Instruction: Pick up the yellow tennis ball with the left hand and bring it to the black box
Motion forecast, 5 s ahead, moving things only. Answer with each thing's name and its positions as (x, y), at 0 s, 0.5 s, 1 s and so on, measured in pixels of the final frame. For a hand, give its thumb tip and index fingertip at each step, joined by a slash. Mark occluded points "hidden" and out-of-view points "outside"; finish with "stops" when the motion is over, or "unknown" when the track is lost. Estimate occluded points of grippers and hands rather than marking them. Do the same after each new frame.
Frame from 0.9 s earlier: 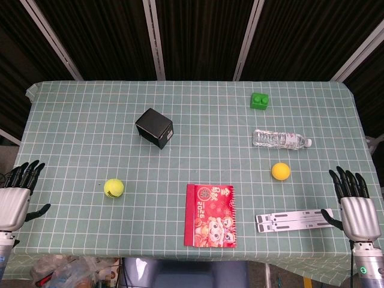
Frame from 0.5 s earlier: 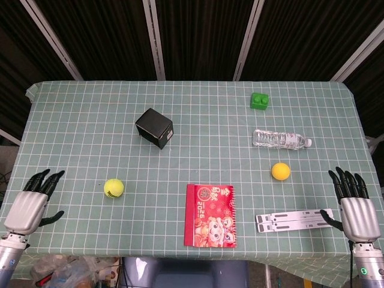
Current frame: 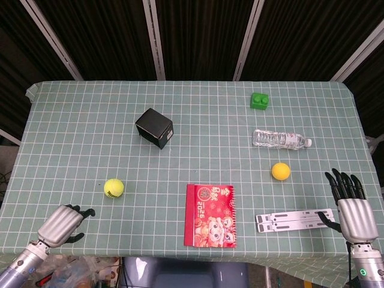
yellow tennis ball: (114, 188) (114, 188) (114, 188) (116, 184) (121, 171) (123, 165) (131, 155) (139, 149) (145, 142) (147, 136) (151, 133)
left robot hand: (83, 234)/(94, 215) (101, 226)/(107, 212) (110, 223)/(114, 211) (111, 219)/(114, 208) (119, 209)/(121, 198) (120, 199)/(122, 189) (124, 190)/(125, 180) (129, 180)/(131, 171) (135, 173)/(138, 163) (138, 167)/(146, 152) (137, 165)/(148, 146)
right robot hand: (319, 212)/(326, 173) (322, 212)/(331, 172) (326, 211)/(337, 171) (329, 209)/(340, 170) (329, 209)/(340, 169) (331, 207)/(343, 168) (332, 206)/(345, 167) (331, 205)/(343, 166) (329, 204)/(341, 165) stops

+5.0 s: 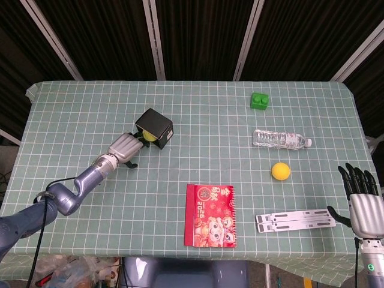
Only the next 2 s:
left robot hand: (137, 165)/(148, 146) (136, 164)/(149, 141) (136, 166)/(150, 141) (134, 179)/(147, 151) (100, 205)/(97, 161)

